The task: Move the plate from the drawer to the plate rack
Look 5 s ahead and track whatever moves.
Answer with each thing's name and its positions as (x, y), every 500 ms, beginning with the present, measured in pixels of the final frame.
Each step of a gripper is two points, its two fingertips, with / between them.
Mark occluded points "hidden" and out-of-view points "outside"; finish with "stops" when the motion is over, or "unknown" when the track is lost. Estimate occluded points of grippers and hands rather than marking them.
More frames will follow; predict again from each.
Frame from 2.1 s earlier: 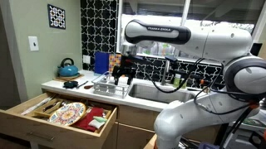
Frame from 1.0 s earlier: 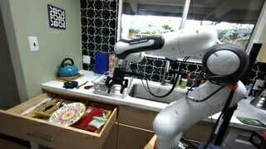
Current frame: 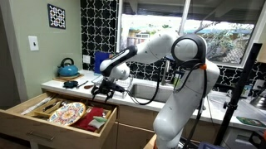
colorful patterned plate: (67, 115) (67, 115) (67, 115) (67, 115) (67, 115) (67, 114) (66, 114) (65, 113) (63, 111) (64, 110) (67, 109)
gripper: (105, 102)/(93, 100) (104, 108)/(93, 106) (95, 110)/(85, 107) (90, 114)/(80, 110) (86, 116)/(76, 111) (80, 115)/(75, 112) (78, 114)/(76, 113) (77, 113)/(76, 113) (74, 109)/(73, 108) (75, 108)/(74, 107) (78, 105)/(77, 104)

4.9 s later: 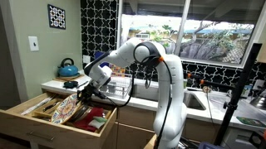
colorful patterned plate: (66, 109) (73, 110) (82, 113) (84, 111) (86, 110) (87, 109) (89, 110) (89, 110) (89, 110) (88, 110) (86, 108)
gripper: (77, 105)/(76, 105) (83, 103)/(82, 102) (90, 102)/(89, 102) (89, 100)/(88, 101) (86, 95)/(85, 95) (87, 93)/(86, 93) (92, 98)/(91, 98) (93, 100)/(86, 101) (93, 99)/(85, 101) (90, 101)/(88, 101) (88, 98)/(87, 99)

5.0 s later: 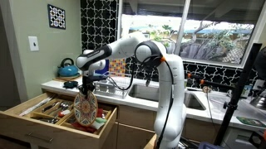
colorful patterned plate: (86, 108) (85, 100) (84, 92) (83, 82) (82, 71) (85, 65) (94, 60) (104, 58) (111, 59) (116, 61) (121, 62)
gripper: (88, 98)/(87, 99) (87, 87)/(86, 87) (87, 86)/(86, 87) (84, 73)/(83, 74) (84, 61)/(84, 61) (84, 59)/(84, 59) (93, 51)/(93, 52) (105, 50)/(106, 50) (109, 51)/(110, 51) (113, 54)/(114, 54) (120, 55)/(121, 55)

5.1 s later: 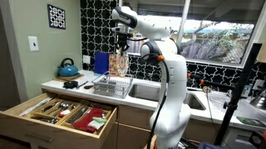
colorful patterned plate: (122, 62) (121, 65) (123, 70) (124, 74) (124, 76) (124, 77) (124, 78) (124, 78) (124, 77) (120, 78) (115, 80)
gripper: (121, 55)/(122, 56) (120, 59)/(121, 59) (122, 63)/(123, 63) (123, 65)/(124, 66) (123, 68)/(124, 69) (123, 69)/(124, 70) (124, 71)/(125, 71) (124, 72)/(125, 72) (122, 71)/(128, 73) (120, 65)/(129, 67) (118, 56)/(126, 60)

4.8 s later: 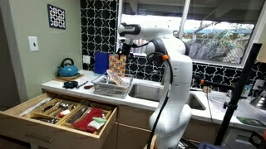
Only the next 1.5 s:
gripper: (119, 60)/(127, 63) (117, 53)/(123, 57) (117, 53)/(122, 57) (119, 54)/(120, 57)

